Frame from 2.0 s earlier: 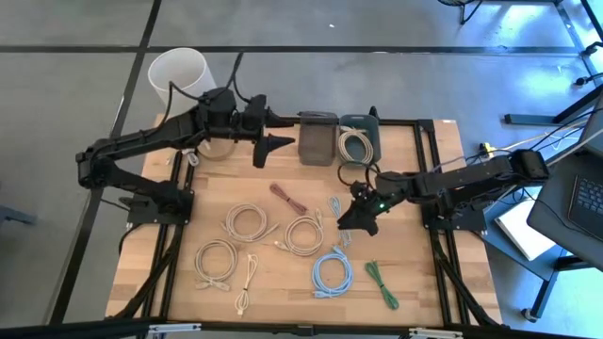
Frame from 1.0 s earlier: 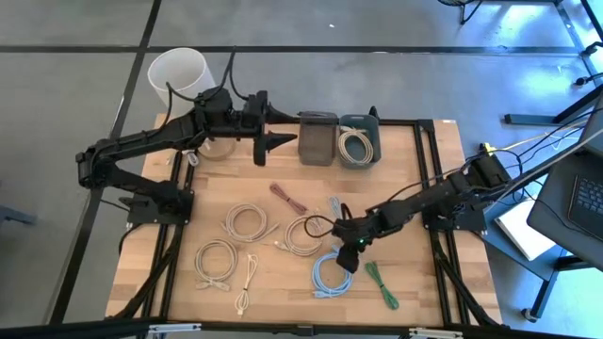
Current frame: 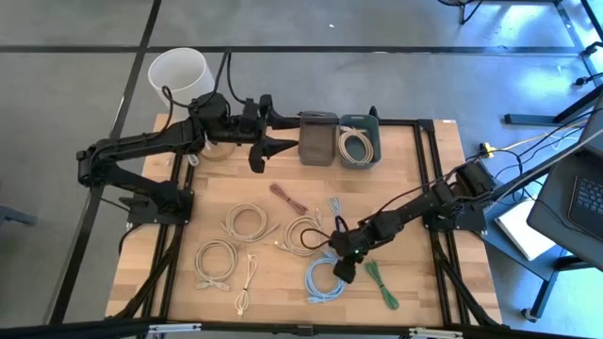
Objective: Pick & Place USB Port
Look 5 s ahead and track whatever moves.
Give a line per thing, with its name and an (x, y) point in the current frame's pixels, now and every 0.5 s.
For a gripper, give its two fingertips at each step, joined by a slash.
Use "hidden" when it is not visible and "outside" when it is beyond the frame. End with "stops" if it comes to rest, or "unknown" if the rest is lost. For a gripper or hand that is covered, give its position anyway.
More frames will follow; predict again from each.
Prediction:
blue coiled cable: (325, 279) (322, 281) (325, 259) (328, 235) (335, 206) (353, 165) (364, 154) (369, 142) (371, 127) (373, 113) (371, 110)
robot's left gripper: (300, 126)/(298, 142) (300, 126)/(298, 142) (300, 124)/(298, 140) (300, 125)/(298, 141) (300, 128)/(298, 144) (291, 125)/(287, 141) (290, 119)/(286, 136) (300, 114)/(296, 130) (317, 118)/(315, 130) (341, 116)/(338, 125) (359, 118)/(355, 126)
robot's right gripper: (338, 275)/(343, 265) (334, 267)/(338, 260) (337, 263)/(338, 262) (337, 250)/(338, 247) (350, 187)/(351, 185) (368, 147)/(369, 145) (372, 146)/(371, 144) (373, 126)/(373, 124) (372, 112)/(372, 112) (374, 107)/(373, 106) (374, 103)/(373, 102)

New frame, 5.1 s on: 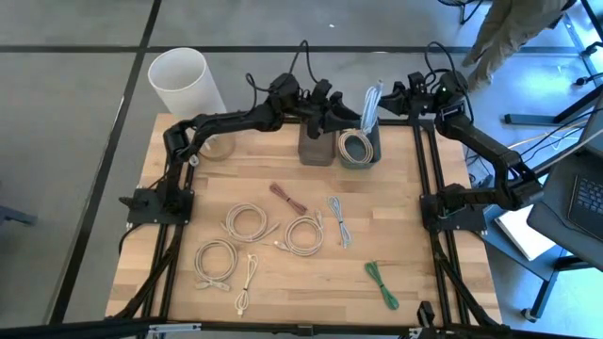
blue coiled cable: (370, 109) (367, 112) (367, 111) (367, 125) (364, 136) (358, 139) (359, 143) stops
robot's left gripper: (360, 119)/(355, 127) (362, 120)/(357, 128) (362, 120)/(357, 128) (346, 101)/(340, 108) (342, 94)/(335, 102) (341, 96)/(335, 104) (341, 96)/(335, 104) (341, 98)/(334, 105) (334, 97)/(325, 104) (302, 126)/(300, 140) (284, 149)/(288, 163)
robot's right gripper: (375, 100)/(375, 99) (371, 103)/(370, 102) (368, 102)/(368, 101) (374, 114)/(374, 114) (375, 131)/(375, 131) (366, 129)/(367, 128) (371, 136)/(372, 136) (367, 133)/(373, 126) (365, 114)/(368, 107) (379, 162)/(379, 158) (349, 196)/(347, 192)

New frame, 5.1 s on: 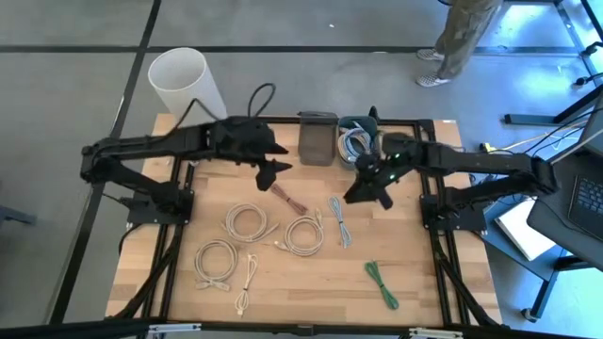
white coiled cable: (303, 235) (303, 235) (303, 235) (303, 235) (303, 235) (303, 235) (305, 237) (308, 238) (311, 237) (314, 225) (322, 166)
robot's left gripper: (288, 155)/(291, 167) (265, 148)/(264, 160) (254, 148)/(252, 162) (255, 149)/(254, 163) (256, 148)/(254, 161) stops
robot's right gripper: (346, 203)/(344, 199) (339, 207)/(337, 202) (329, 236)/(329, 230) (321, 256)/(319, 249) (293, 253)/(287, 240) (311, 245)/(308, 229) (318, 257)/(316, 241) (319, 257)/(317, 243) (322, 258)/(321, 256) (314, 246)/(314, 245) (319, 183)/(319, 182)

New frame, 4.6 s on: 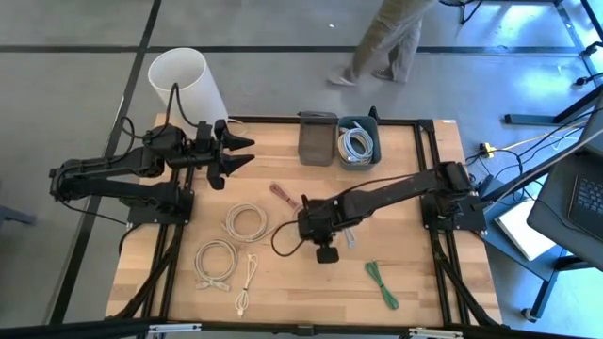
white coiled cable: (315, 222) (324, 152) (338, 132) (346, 135) (349, 138) (351, 139) (353, 139) (357, 141) (359, 142) (357, 140) (344, 139)
robot's left gripper: (255, 143)/(255, 156) (254, 143)/(254, 157) (245, 140)/(245, 155) (245, 134)/(246, 149) (246, 128)/(249, 142) (251, 129)/(254, 143) stops
robot's right gripper: (313, 239)/(313, 238) (323, 170)/(323, 169) (333, 148)/(334, 147) (338, 148)/(338, 147) (351, 138)/(351, 138) (349, 141)/(349, 141) (348, 140)/(348, 140) (353, 141)/(353, 141) (350, 151)/(351, 150) (346, 140)/(349, 135) (362, 115)/(366, 107)

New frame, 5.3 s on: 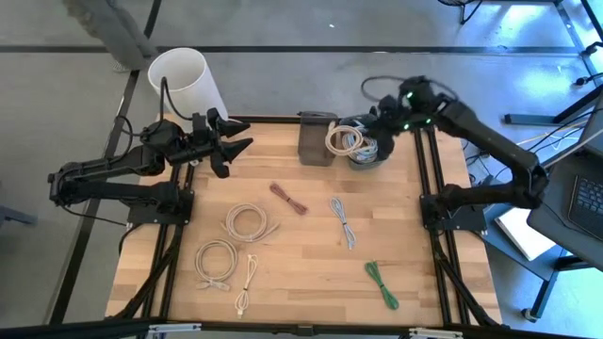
white coiled cable: (344, 139) (344, 139) (344, 139) (344, 139) (345, 137) (350, 128) (351, 129) (357, 138) stops
robot's right gripper: (361, 136)/(364, 129) (348, 164)/(350, 156) (347, 165)/(348, 150) (346, 161)/(347, 147) (347, 152)/(348, 146) (351, 142)/(351, 139) (348, 142)/(349, 140) (354, 152)/(355, 151) (358, 149)/(360, 145) (359, 154)/(368, 141) (359, 148)/(367, 135)

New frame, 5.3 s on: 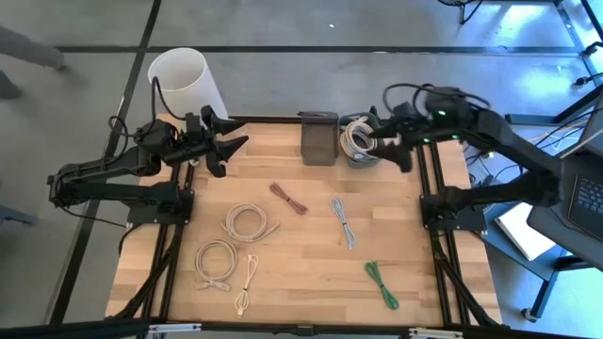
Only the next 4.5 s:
white coiled cable: (248, 223) (248, 223) (248, 223) (248, 223) (248, 223) (248, 223) (247, 224) (246, 225) (262, 212) (275, 186)
robot's left gripper: (246, 123)/(249, 137) (248, 149)/(248, 161) (240, 199)/(243, 210) (241, 201)/(244, 213) (243, 191)/(245, 203) (238, 203)/(240, 214) (238, 210)/(240, 220) (240, 211)/(240, 213) (261, 203)/(261, 205) (276, 166)/(276, 168)
robot's right gripper: (366, 153)/(367, 137) (362, 181)/(362, 180) (360, 176)/(359, 171) (359, 176)/(358, 171) (357, 183)/(359, 166) (356, 179)/(358, 162) (354, 174)/(358, 157) (353, 173)/(357, 156) (354, 174)/(357, 156) (353, 169)/(358, 152)

